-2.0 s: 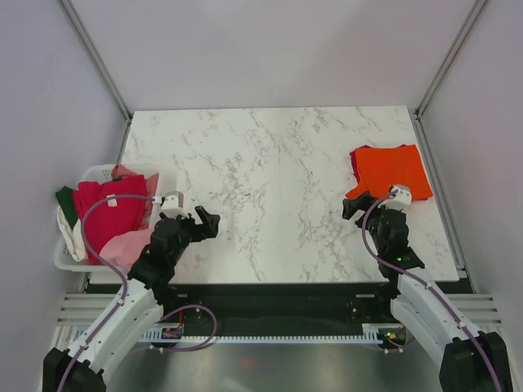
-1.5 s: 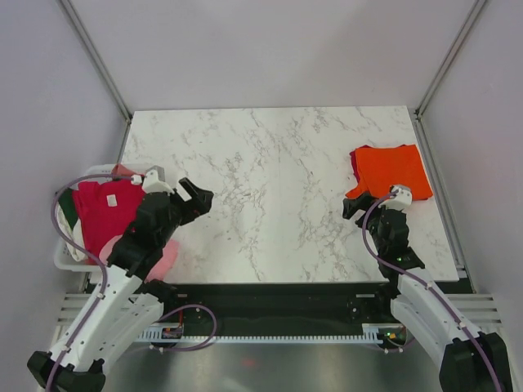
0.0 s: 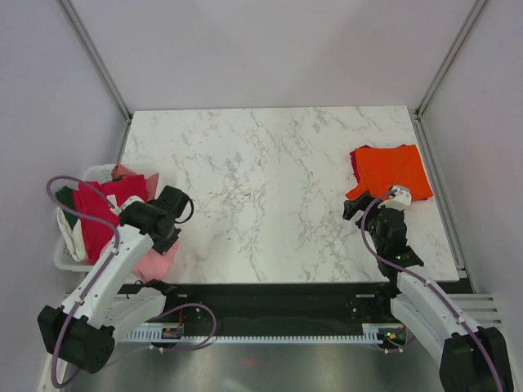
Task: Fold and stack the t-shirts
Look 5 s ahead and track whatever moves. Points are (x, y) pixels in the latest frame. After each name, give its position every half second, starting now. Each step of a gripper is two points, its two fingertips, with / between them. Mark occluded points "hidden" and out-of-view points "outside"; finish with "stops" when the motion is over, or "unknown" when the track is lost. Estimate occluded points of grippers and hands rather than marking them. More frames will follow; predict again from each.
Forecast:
pink t-shirt: (141, 256) (144, 256) (150, 254) (185, 171) (265, 194) (278, 205) (275, 208) (283, 196) (296, 173) (337, 152) (303, 170)
robot's left gripper: (165, 245)/(165, 245) (141, 240)/(159, 216) (155, 241)/(155, 241) (193, 152)/(193, 152) (252, 174)/(256, 171) (227, 214)/(245, 206) (226, 207)/(244, 206) (230, 205)/(248, 205) (231, 206)/(250, 207) (249, 210)/(265, 218) (262, 216)/(276, 231)
robot's right gripper: (345, 202)/(367, 210) (345, 202)/(367, 210) (345, 202)/(367, 210) (345, 201)/(367, 209) (345, 201)/(367, 209) (337, 201)/(352, 204) (306, 210)/(317, 212) (306, 215)/(306, 215) (302, 137)/(302, 137) (359, 51)/(359, 51) (318, 83)/(318, 83)

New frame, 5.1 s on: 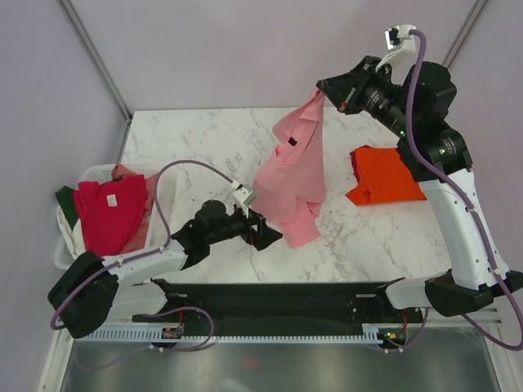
pink t-shirt: (293, 175) (300, 168) (300, 174) (301, 180) (314, 193) (318, 196) (319, 195) (314, 187) (313, 182) (315, 179) (316, 176)
robot's left gripper: (266, 219)/(282, 233) (249, 203)/(271, 212) (251, 200)/(269, 210) (250, 202)/(267, 214) (254, 203)/(269, 219) (276, 222)/(286, 240) (288, 230)/(302, 250) (273, 227)/(291, 245) (268, 230)/(286, 246) (286, 226)/(301, 238) (302, 229)/(311, 238)
robot's right gripper: (320, 82)/(320, 82) (322, 83)/(322, 83) (327, 94)/(327, 94) (327, 104)/(327, 104) (346, 123)/(346, 123) (344, 124)/(344, 124) (342, 116)/(342, 116) (341, 102)/(341, 102) (336, 97)/(336, 97) (335, 94)/(335, 94) (335, 92)/(335, 92)

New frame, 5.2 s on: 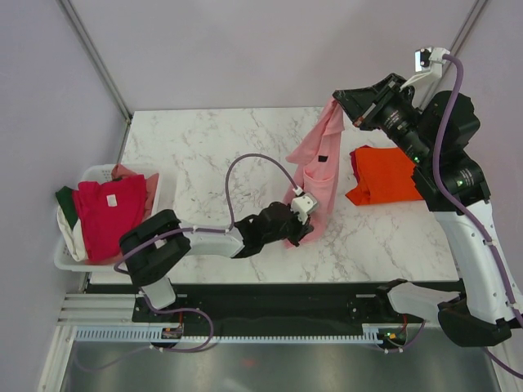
pink t-shirt: (316, 175) (337, 189) (329, 207) (297, 204) (278, 196) (277, 197) (277, 197) (277, 197) (276, 197) (274, 189) (273, 182)
robot's left gripper: (313, 228)/(313, 228) (318, 257)/(318, 257) (286, 203)/(286, 203) (212, 166)/(212, 166) (205, 176)/(205, 176) (200, 188)/(200, 188) (191, 189)/(191, 189) (189, 189)/(189, 189) (190, 189)/(190, 189) (200, 214)/(200, 214) (211, 229)/(213, 226)
robot's right gripper: (337, 91)/(337, 91) (381, 111)/(381, 111) (399, 68)/(399, 68) (249, 110)/(264, 111) (294, 165)/(311, 165) (339, 203)/(355, 205) (352, 193)/(365, 198) (352, 192)/(364, 198) (346, 206)/(350, 208) (341, 147)/(342, 148) (330, 166)/(349, 173)

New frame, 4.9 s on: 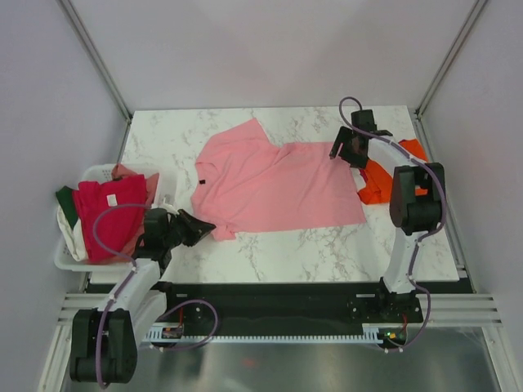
robot's left gripper: (213, 227)/(213, 226) (203, 229)/(203, 229) (189, 236)/(193, 231) (187, 235)/(199, 218) (186, 235)/(202, 216) (204, 230)/(221, 217) (191, 264)/(204, 253) (193, 264)/(203, 256) (199, 255)/(199, 255) (197, 233)/(197, 233) (190, 228)/(190, 228)
robot's right gripper: (332, 158)/(350, 165) (308, 196)/(326, 198) (308, 211)/(326, 211) (308, 210)/(326, 210) (307, 209)/(326, 210) (306, 209)/(325, 209) (308, 211)/(326, 212) (309, 212)/(328, 213) (321, 209)/(340, 211) (343, 212)/(359, 219) (354, 217)/(366, 223)

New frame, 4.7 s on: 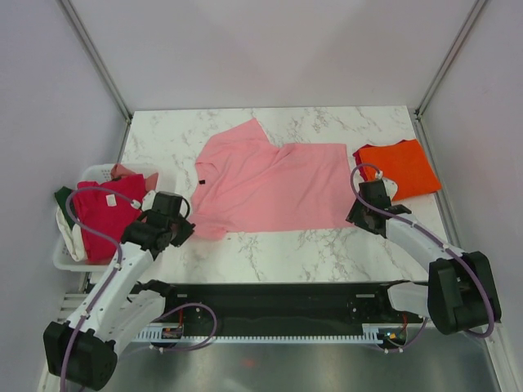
robot's left gripper: (191, 230)/(191, 230) (189, 226)/(189, 226) (188, 219)/(188, 219) (187, 220)/(187, 220) (186, 196)/(186, 196) (203, 245)/(203, 245) (183, 230)/(183, 230) (163, 223)/(163, 223) (192, 230)/(192, 230) (191, 212)/(191, 212) (198, 186)/(198, 186)
robot's right gripper: (350, 219)/(364, 225) (354, 218)/(365, 224) (359, 220)/(359, 220) (363, 220)/(363, 220) (366, 202)/(366, 202) (374, 212)/(374, 212) (362, 224)/(362, 224) (334, 225)/(334, 225) (369, 225)/(369, 225) (365, 214)/(365, 214) (361, 200)/(361, 200)

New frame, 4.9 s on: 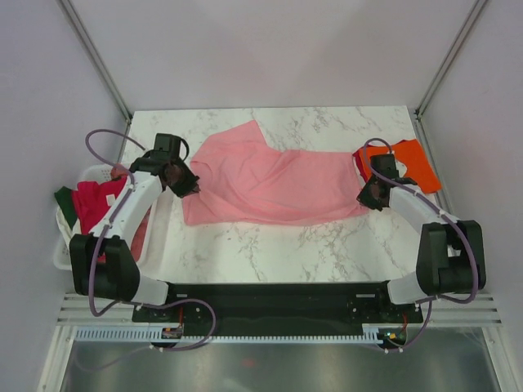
robot's left gripper: (198, 190)/(198, 190) (200, 172)/(200, 172) (205, 159)/(205, 159) (201, 157)/(201, 157) (198, 159)/(198, 159) (205, 151)/(220, 142) (197, 200)/(218, 186) (197, 207)/(217, 195) (197, 206)/(217, 195) (195, 208)/(215, 197) (193, 210)/(213, 198)
robot's right gripper: (362, 203)/(362, 203) (361, 195)/(361, 195) (364, 189)/(364, 189) (361, 184)/(361, 184) (358, 182)/(358, 182) (351, 178)/(362, 189) (353, 200)/(366, 211) (351, 201)/(365, 216) (355, 204)/(365, 218) (357, 202)/(364, 214) (357, 203)/(357, 203)

